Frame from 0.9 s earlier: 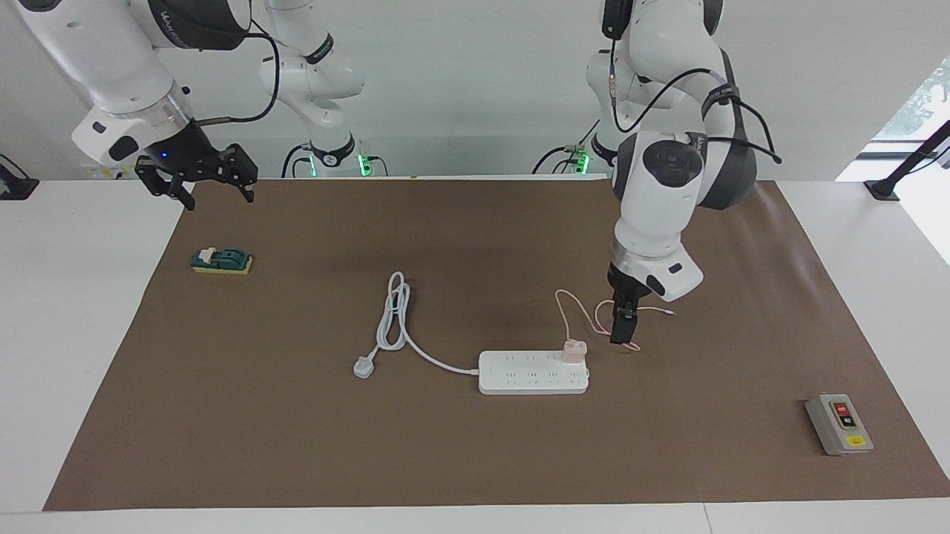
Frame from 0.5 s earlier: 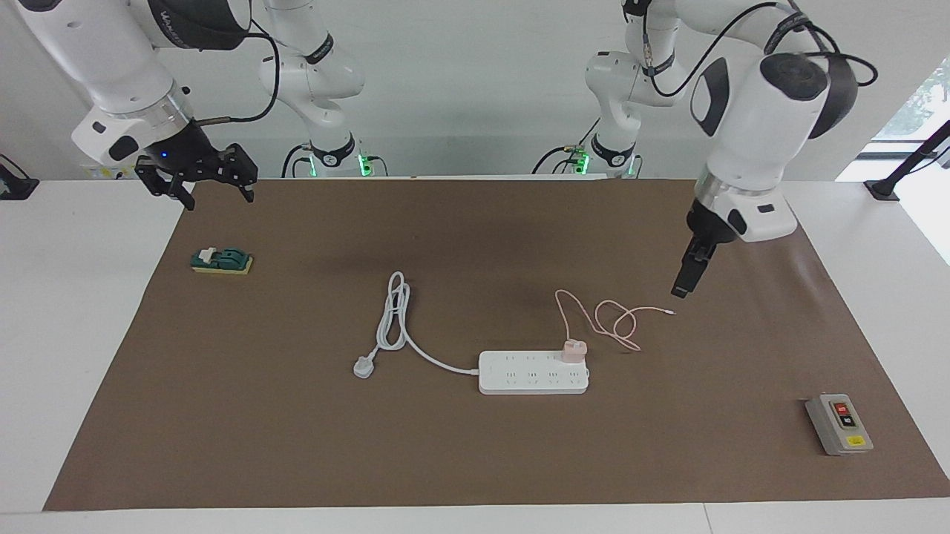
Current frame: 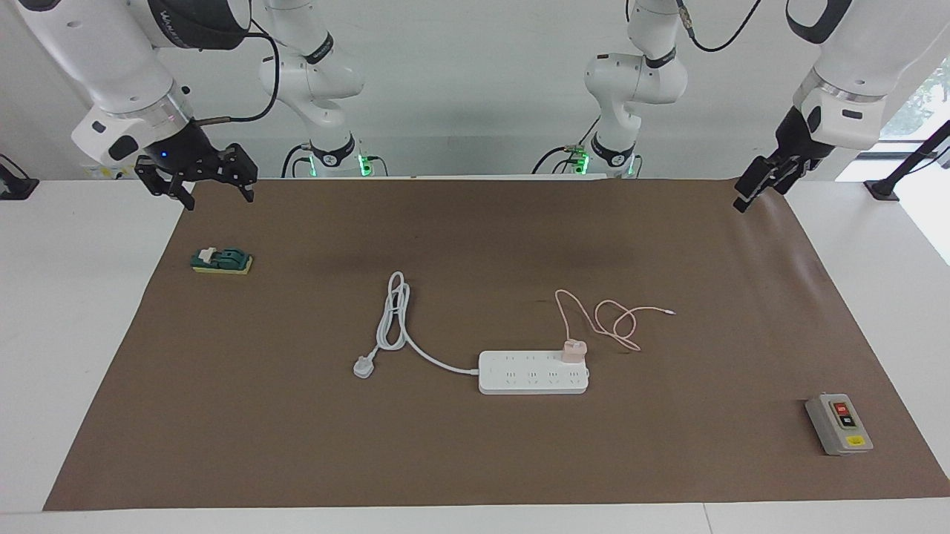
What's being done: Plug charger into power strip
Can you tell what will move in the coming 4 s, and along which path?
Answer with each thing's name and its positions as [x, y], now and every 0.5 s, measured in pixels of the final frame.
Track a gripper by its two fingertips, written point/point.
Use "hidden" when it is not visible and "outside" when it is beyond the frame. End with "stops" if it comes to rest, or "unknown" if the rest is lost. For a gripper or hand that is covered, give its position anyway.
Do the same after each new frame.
robot's left gripper: [741, 213]/[775, 194] [745, 173]/[788, 167] [736, 174]/[781, 169] [715, 174]/[763, 169] [716, 182]/[764, 176] [701, 178]/[750, 175] [690, 177]/[739, 177] [685, 178]/[735, 179] [682, 177]/[732, 178]

